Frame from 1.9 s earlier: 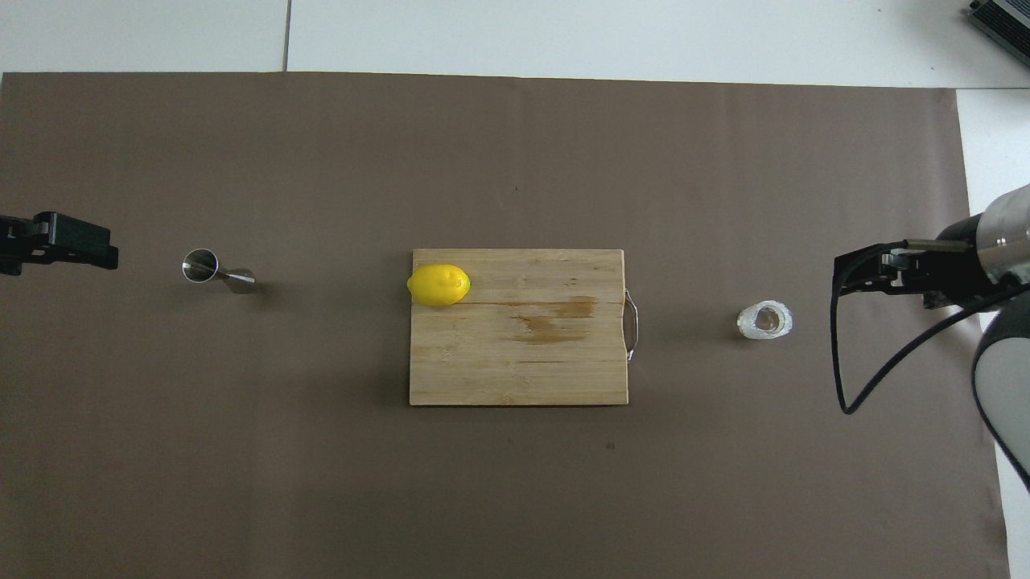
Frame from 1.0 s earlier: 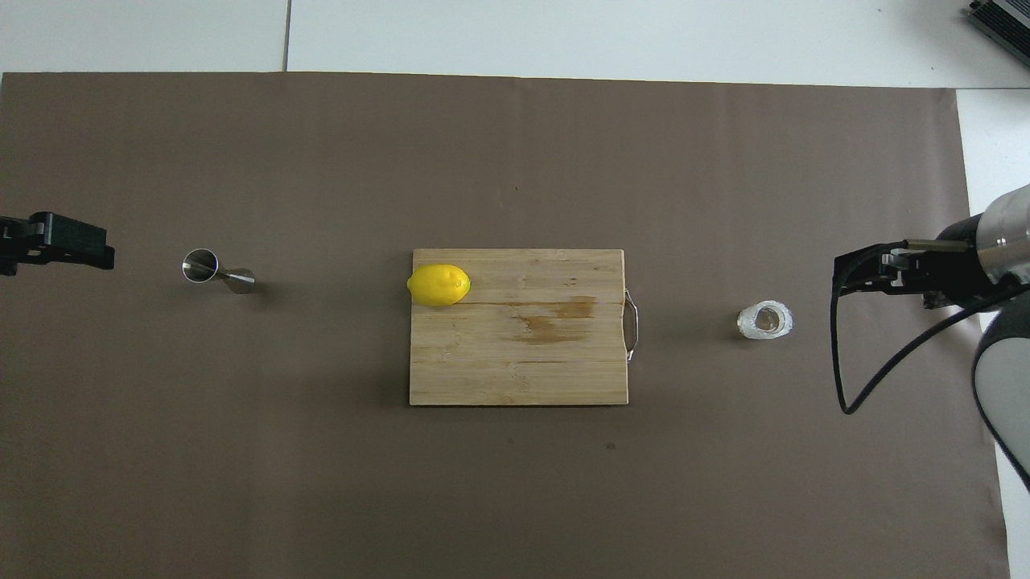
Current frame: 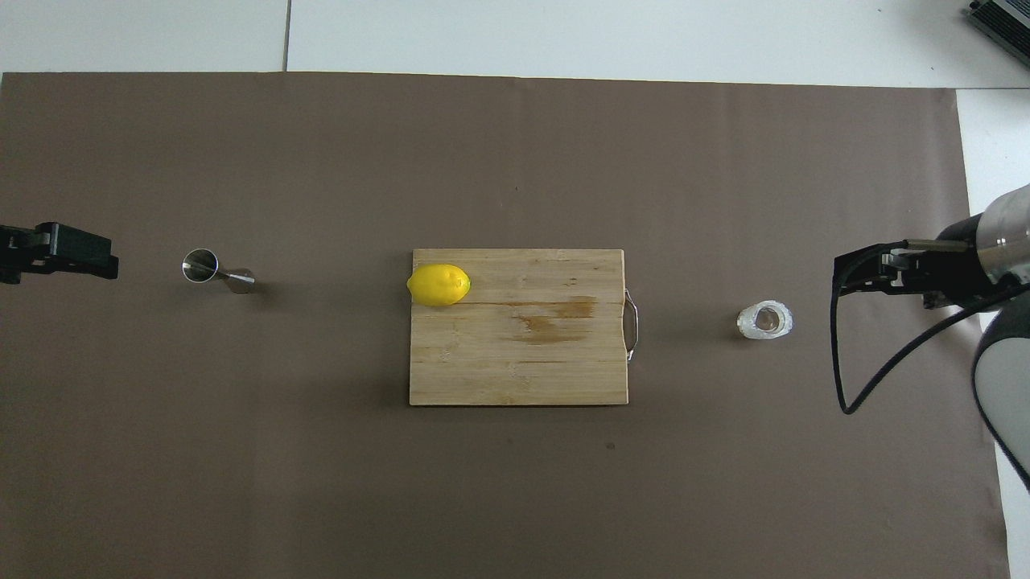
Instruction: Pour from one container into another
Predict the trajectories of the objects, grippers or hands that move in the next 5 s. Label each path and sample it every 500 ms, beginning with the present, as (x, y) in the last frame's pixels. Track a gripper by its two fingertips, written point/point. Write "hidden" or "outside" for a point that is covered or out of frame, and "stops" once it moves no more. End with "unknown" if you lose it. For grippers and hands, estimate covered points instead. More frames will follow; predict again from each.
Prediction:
robot's left gripper: (107, 267)/(15, 272) (128, 262)/(61, 291) (183, 260)/(144, 320) (193, 288)/(161, 350) (200, 255)/(181, 320) (186, 220)/(177, 285) (189, 225)/(180, 288) (197, 234)/(187, 296) (204, 243)/(194, 303) (208, 249)/(197, 309) (209, 251)/(200, 307)

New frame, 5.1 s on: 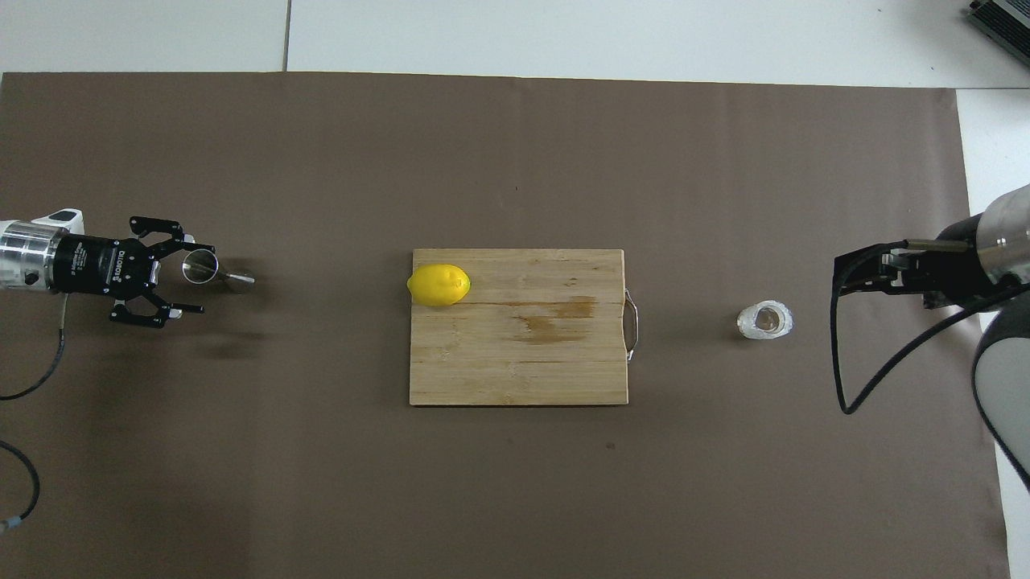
steel jigger: (216, 272) (216, 275) (216, 277) (230, 258) (282, 240) (375, 232) (491, 238) (557, 260) (571, 272) stops
robot's left gripper: (210, 252)/(200, 306) (211, 255)/(203, 303) (214, 262)/(209, 293) (230, 243)/(225, 275) (285, 222)/(278, 258) (376, 212)/(370, 248) (499, 219)/(501, 252) (561, 245)/(568, 277) (572, 255)/(581, 286) stops

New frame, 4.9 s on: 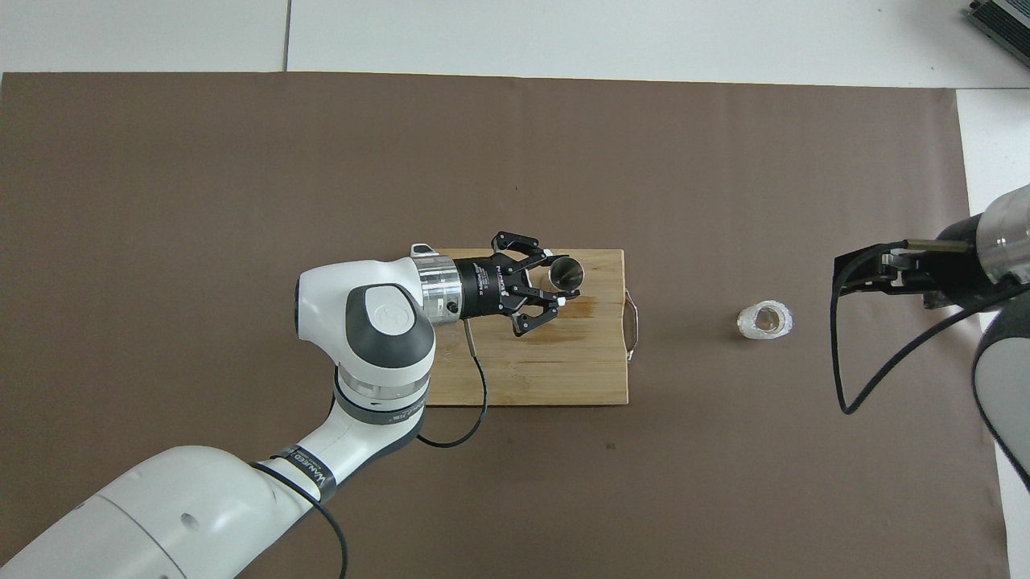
robot's left gripper: (565, 257)/(574, 287) (562, 255)/(571, 286) (549, 241)/(565, 299) (537, 216)/(549, 278) (490, 184)/(490, 250) (432, 173)/(412, 231) (387, 168)/(353, 218) (362, 188)/(313, 222) (324, 207)/(263, 223) (275, 239)/(200, 245) (218, 266)/(134, 276)
robot's right gripper: (922, 298)/(835, 287) (922, 298)/(835, 287) (922, 298)/(835, 287) (922, 298)/(835, 287) (922, 298)/(835, 287) (922, 298)/(835, 287) (909, 288)/(827, 291) (876, 278)/(810, 307) (838, 279)/(803, 328) (797, 282)/(784, 336) (781, 295)/(776, 350)

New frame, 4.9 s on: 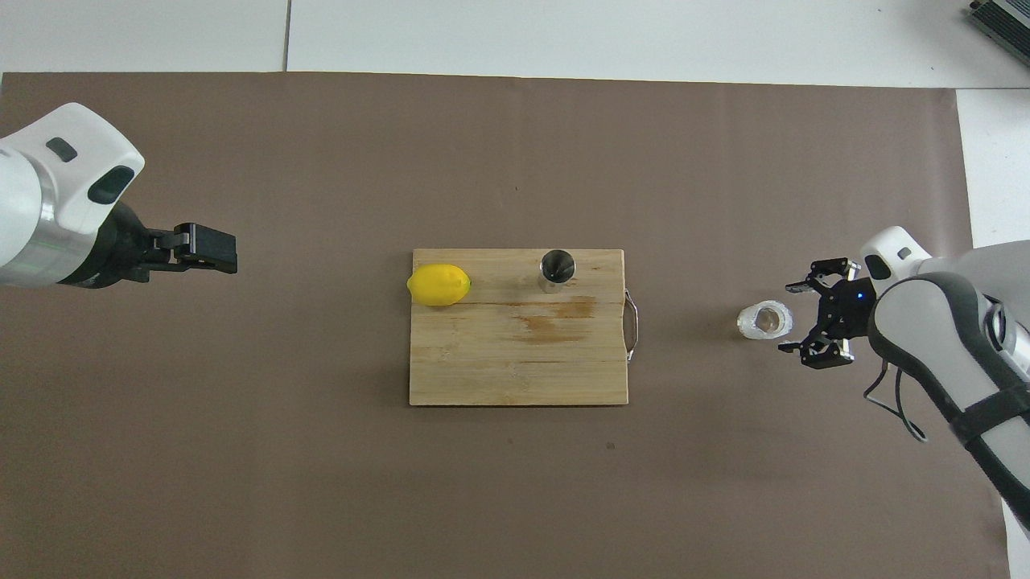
small clear glass: (764, 320) (761, 321) (758, 322) (742, 312) (744, 307) (744, 299) (751, 295) (774, 286) stops
robot's left gripper: (228, 261)/(146, 271) (169, 268)/(85, 280) (158, 269)/(75, 280) (155, 279)/(68, 287) (156, 283)/(67, 290) (149, 288)/(58, 295) (136, 288)/(45, 297) stops
robot's right gripper: (785, 291)/(779, 346) (774, 302)/(773, 357) (763, 313)/(761, 338) (757, 323)/(757, 323) (758, 303)/(755, 338) (750, 281)/(744, 337) (759, 277)/(752, 332) (795, 274)/(784, 328) (831, 281)/(820, 335) (808, 275)/(805, 331) (786, 272)/(786, 327)

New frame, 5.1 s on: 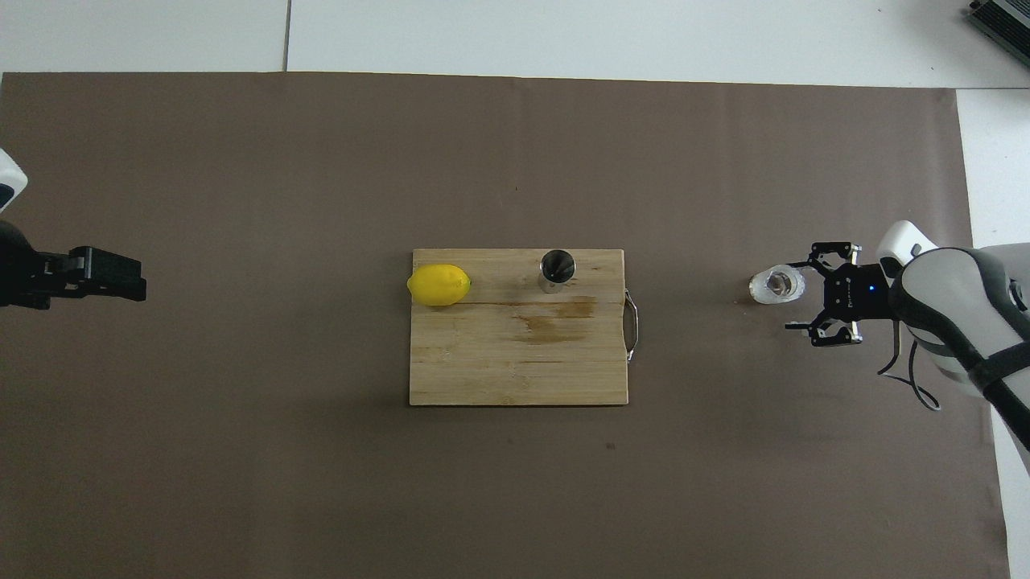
small clear glass: (777, 285) (776, 285) (774, 289) (767, 270) (728, 257) (675, 250) (619, 243) (591, 244) hidden hidden (601, 241)
robot's right gripper: (784, 270)/(784, 325) (772, 266)/(772, 321) (763, 275)/(763, 307) (761, 259)/(759, 289) (720, 250)/(715, 281) (677, 236)/(667, 268) (628, 230)/(616, 264) (601, 223)/(596, 258) (591, 224)/(591, 259) stops

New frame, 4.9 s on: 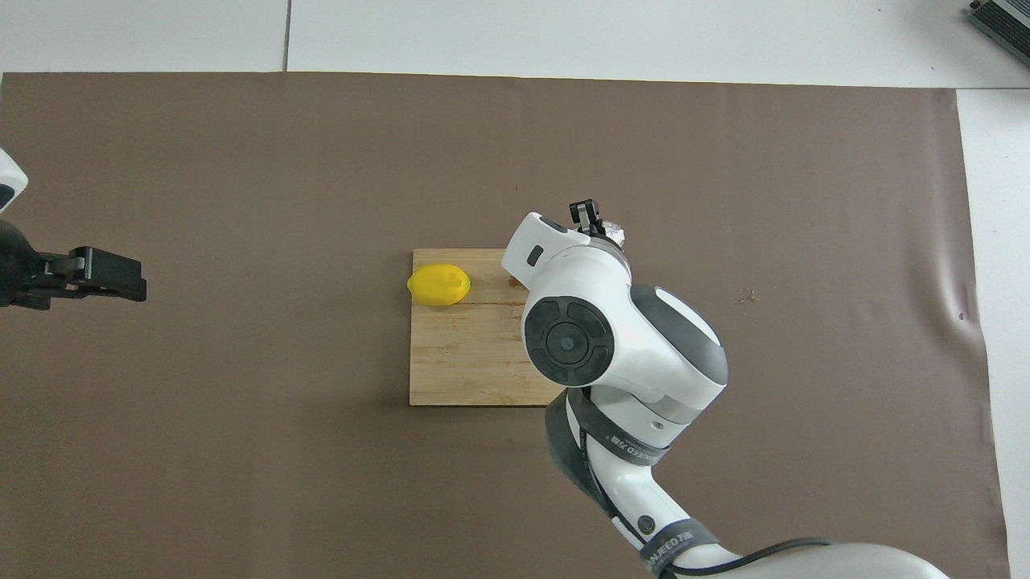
small clear glass: (602, 241) (594, 241) (594, 241) (599, 236) (600, 236) hidden (674, 222) (720, 247) (746, 279) (759, 300) (760, 302)
robot's right gripper: (590, 224)/(598, 257) (581, 225)/(592, 257) (580, 225)/(592, 257) (584, 220)/(595, 252) (588, 219)/(595, 253) (607, 212)/(607, 248) (660, 204)/(656, 239) (719, 236)/(714, 267) (739, 278)/(734, 307) (755, 286)/(751, 322) (778, 244)/(766, 301)

